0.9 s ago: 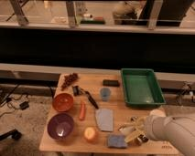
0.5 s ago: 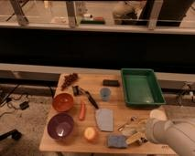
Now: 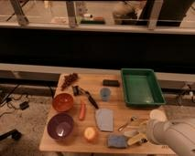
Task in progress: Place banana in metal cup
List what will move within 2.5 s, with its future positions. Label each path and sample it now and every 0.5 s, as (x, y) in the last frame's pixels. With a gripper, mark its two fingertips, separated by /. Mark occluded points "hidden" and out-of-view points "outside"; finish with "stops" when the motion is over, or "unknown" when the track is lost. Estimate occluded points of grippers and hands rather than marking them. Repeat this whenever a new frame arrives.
robot's right gripper: (140, 129)/(141, 127) (143, 128)/(143, 126) (144, 128)/(144, 127) (143, 132)/(144, 124) (143, 140)/(146, 116) (143, 141)/(146, 115)

